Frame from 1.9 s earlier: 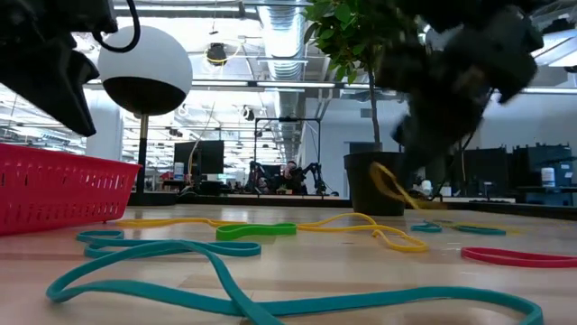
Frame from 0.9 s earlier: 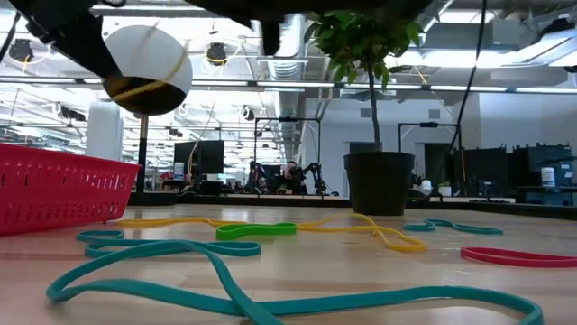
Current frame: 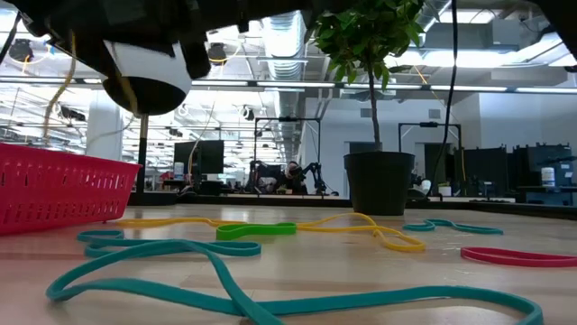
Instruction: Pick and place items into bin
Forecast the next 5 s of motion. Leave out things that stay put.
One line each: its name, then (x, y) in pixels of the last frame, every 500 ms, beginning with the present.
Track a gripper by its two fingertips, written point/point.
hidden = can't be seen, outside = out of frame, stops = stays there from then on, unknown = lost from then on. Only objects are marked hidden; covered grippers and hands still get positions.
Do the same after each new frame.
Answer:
yellow rubber band: (90, 95) (85, 217) (92, 226) (92, 226) (92, 226) (92, 224) (94, 215) (103, 229) stops
yellow rubber band: (179, 222) (179, 222) (179, 222) (179, 222) (179, 222) (178, 221) (152, 177) (78, 49) (84, 77) hidden hidden
robot's right gripper: (69, 24)/(73, 29) (69, 32)/(85, 48) (149, 153)/(159, 157) (153, 217)/(163, 215) (146, 224)/(155, 222) (146, 237)/(150, 235) (102, 136)/(102, 136) outside (59, 8)/(59, 9) (57, 6)/(63, 11) (85, 36)/(98, 47)

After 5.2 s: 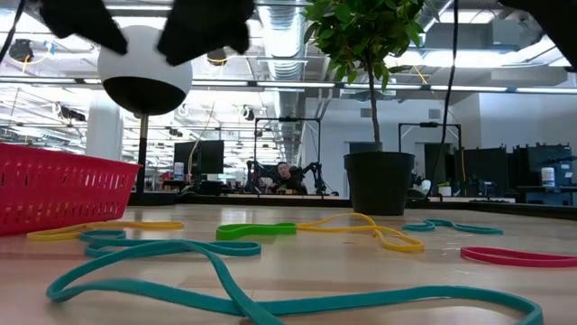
robot's left gripper: (129, 51)/(129, 45) (24, 9)/outside outside outside outside outside (11, 96)/outside outside outside outside outside
robot's right gripper: (161, 54)/(168, 64) outside outside/(360, 8) (404, 3)/(385, 20) (399, 5)/(381, 22) (408, 22)/(388, 37) (409, 25)/(388, 34) (413, 37)/(392, 45) (412, 32)/(391, 43) (413, 34)/(392, 45) (416, 42)/(395, 52)

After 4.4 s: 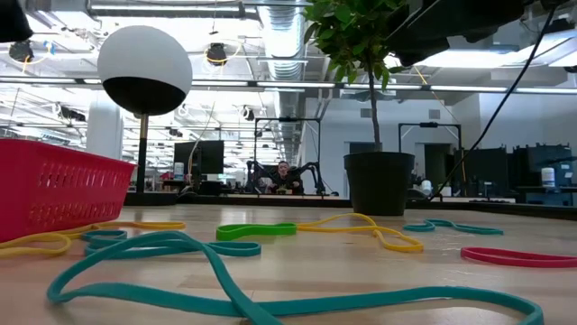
yellow rubber band: (32, 246) (32, 246) (32, 246) (32, 246) (36, 246) (207, 50) (56, 161) (74, 159) hidden hidden hidden
red plastic basket: (58, 187) (58, 187) (58, 187) (58, 187) (58, 187) (58, 187) (58, 187) (58, 187) (40, 189) stops
robot's left gripper: outside outside (7, 235)/outside (6, 254)/outside (48, 249)/(47, 250) outside (54, 71)/(54, 71) outside outside (38, 27)/(46, 23) (86, 53)/(91, 48)
robot's right gripper: (413, 34)/(392, 45) (416, 42)/(395, 52) (416, 42)/(395, 52) (416, 42)/(395, 52) (416, 41)/(395, 52) (416, 41)/(395, 52) (415, 40)/(395, 52) (415, 40)/(395, 52) (415, 40)/(395, 52) (411, 32)/(392, 45) (397, 25)/(380, 38)

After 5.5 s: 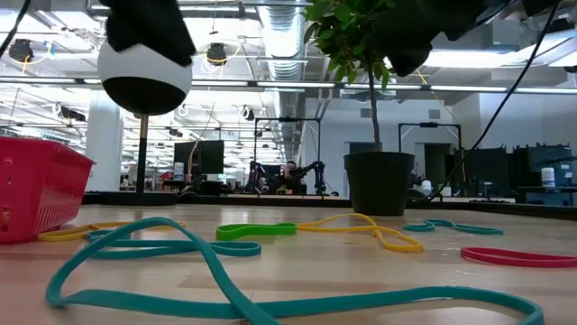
yellow rubber band: (109, 230) (109, 230) (109, 230) (109, 230) (109, 230) (115, 224) (215, 59) hidden hidden hidden hidden
robot's left gripper: (192, 64)/(194, 57) (202, 152)/(199, 149) (191, 205)/(189, 207) (171, 229)/(167, 234) (163, 245)/(159, 251) (201, 205)/(201, 205) outside outside (42, 91)/(43, 86) (91, 88)/(94, 83) (119, 86)/(123, 82)
robot's right gripper: (378, 30)/(366, 46) (382, 43)/(370, 56) (386, 50)/(374, 63) (392, 60)/(379, 72) (393, 61)/(380, 73) (393, 61)/(380, 73) (394, 62)/(382, 76) (394, 62)/(382, 75) (393, 61)/(382, 75) (391, 144)/(379, 151) (351, 220)/(348, 220)

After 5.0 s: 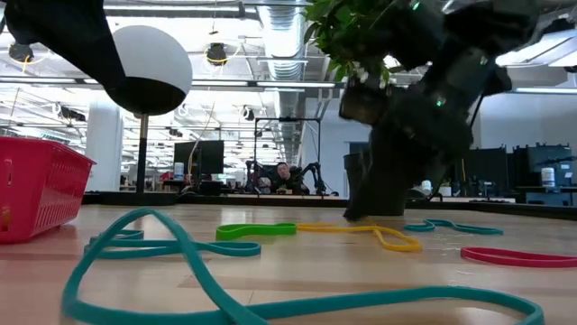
yellow rubber band: (363, 233) (362, 232) (360, 233) (255, 151) (124, 48) hidden hidden hidden hidden hidden hidden
robot's left gripper: (119, 86)/(123, 82) (120, 85)/(124, 81) (120, 85)/(124, 80) (152, 67)/(158, 63) (121, 63)/(123, 63) (126, 6)/(127, 5) (129, 9)/(130, 7) (127, 25)/(128, 23) outside outside outside
robot's right gripper: (351, 220)/(348, 220) (344, 228)/(341, 229) (349, 233)/(349, 233) (268, 24)/(268, 24) outside outside outside outside outside outside outside

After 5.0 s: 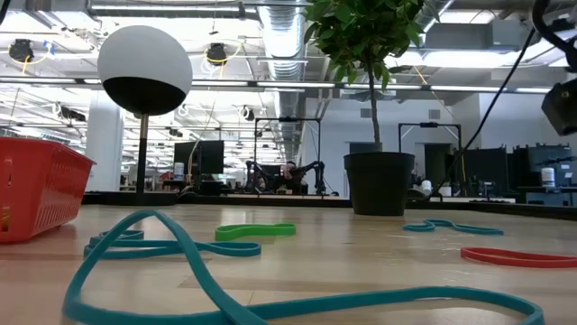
robot's left gripper: outside outside outside outside outside outside outside outside (208, 14)/(200, 5) (181, 97)/(165, 87) (225, 171)/(177, 153)
robot's right gripper: outside outside outside outside outside outside outside/(241, 10) outside outside outside outside

